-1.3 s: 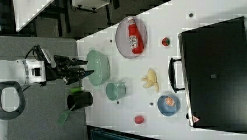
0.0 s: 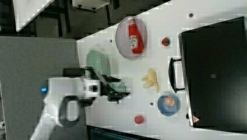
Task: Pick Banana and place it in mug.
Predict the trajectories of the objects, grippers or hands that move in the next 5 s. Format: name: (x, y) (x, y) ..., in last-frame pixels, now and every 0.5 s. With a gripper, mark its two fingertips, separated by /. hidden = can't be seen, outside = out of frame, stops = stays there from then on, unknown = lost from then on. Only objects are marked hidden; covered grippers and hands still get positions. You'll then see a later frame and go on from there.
yellow peeled toy banana: (151, 80) (151, 80) (151, 80) (150, 80) (143, 80) (129, 82) (116, 84) (103, 88) (91, 92) (89, 94) (105, 91)
black robot gripper: (121, 80)/(130, 93) (134, 78)/(142, 90) (147, 76)/(155, 87) (149, 77)/(156, 84) (142, 78)/(148, 84) (127, 80)/(134, 85) (114, 82)/(120, 88) (101, 86)/(108, 91) (89, 90)/(95, 95) (87, 92)/(93, 97) (103, 88)/(108, 96)

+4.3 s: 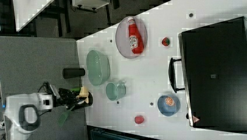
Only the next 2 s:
yellow peeled toy banana: (83, 95) (99, 92) (112, 90) (113, 91) (115, 92)
black robot gripper: (81, 93)/(87, 97) (97, 90)/(103, 96) (105, 86)/(111, 96) (88, 82)/(95, 96) (72, 78)/(79, 97)

